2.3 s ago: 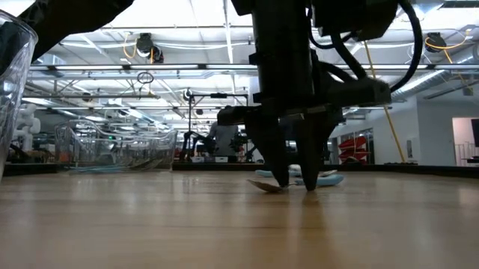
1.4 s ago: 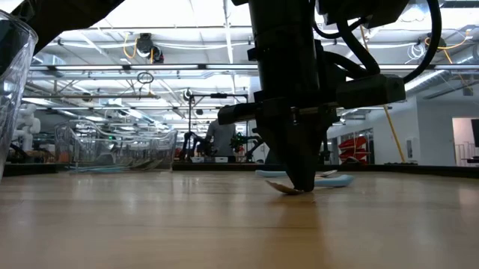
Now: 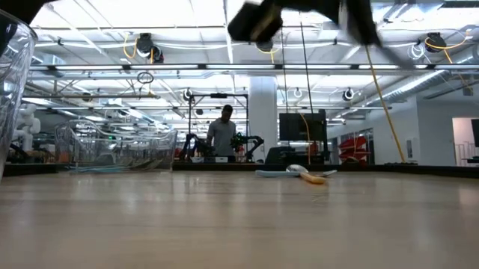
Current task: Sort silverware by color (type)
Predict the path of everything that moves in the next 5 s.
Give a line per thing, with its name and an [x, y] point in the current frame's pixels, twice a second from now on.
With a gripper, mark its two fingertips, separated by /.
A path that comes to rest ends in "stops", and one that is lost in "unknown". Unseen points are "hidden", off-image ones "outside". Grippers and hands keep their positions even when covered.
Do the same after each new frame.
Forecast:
robot's left gripper: [369, 45]/[370, 45] outside outside outside outside outside outside outside outside outside outside

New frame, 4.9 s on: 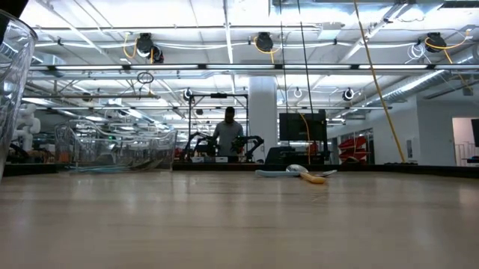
robot's left gripper: outside outside outside outside outside outside outside outside outside outside [322, 72]/[335, 63]

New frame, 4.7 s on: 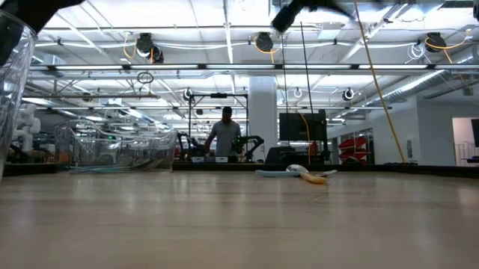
blue-handled spoon: [293, 174] [293, 174] [293, 174] [293, 174] [293, 174] [293, 174] [293, 173] [308, 163] [332, 145] [362, 126] [412, 93]
robot's left gripper: [370, 20]/[387, 3] [314, 82]/[325, 73] [266, 118]/[275, 115] [259, 145]/[272, 142] [261, 153]/[273, 153] [259, 171]/[269, 175] [261, 180]/[267, 182] [266, 180]/[269, 181] [295, 155]/[300, 155] [364, 128]/[373, 124] [396, 109]/[407, 103]

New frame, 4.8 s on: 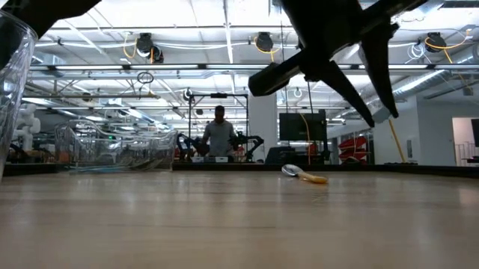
blue-handled spoon: [385, 114] [454, 63] [448, 21] hidden hidden hidden hidden hidden hidden hidden hidden
robot's left gripper: [378, 121]/[388, 116] [454, 67]/[467, 58] outside outside outside outside outside outside outside outside outside

